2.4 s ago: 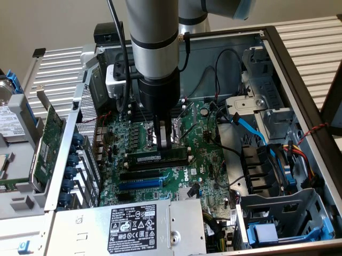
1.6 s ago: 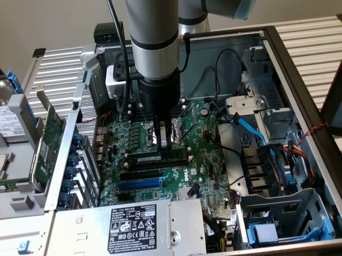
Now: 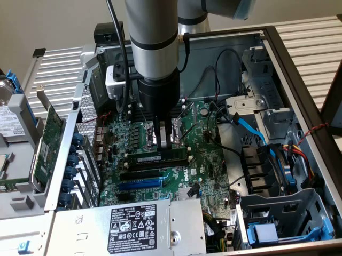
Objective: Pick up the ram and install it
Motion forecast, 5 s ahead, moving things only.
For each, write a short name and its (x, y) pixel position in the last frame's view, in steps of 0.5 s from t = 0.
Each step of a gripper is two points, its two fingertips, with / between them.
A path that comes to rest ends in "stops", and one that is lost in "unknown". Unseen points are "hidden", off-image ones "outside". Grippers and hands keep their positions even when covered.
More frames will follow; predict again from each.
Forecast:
black robot gripper: (165, 154)/(165, 151) (165, 155)/(165, 152) (165, 157)/(165, 151) (166, 161)/(165, 149) (166, 161)/(164, 147) (165, 159)/(164, 143) (163, 154)/(162, 138) (162, 152)/(161, 137) (162, 152)/(161, 136) (161, 151)/(160, 136) (159, 150)/(158, 138)

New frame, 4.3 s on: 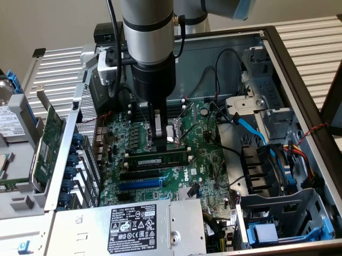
black robot gripper: (161, 151)/(160, 136) (159, 151)/(158, 137) (158, 149)/(157, 140) (157, 148)/(156, 144) (157, 150)/(156, 147) (157, 151)/(156, 149) (157, 153)/(156, 150) stops

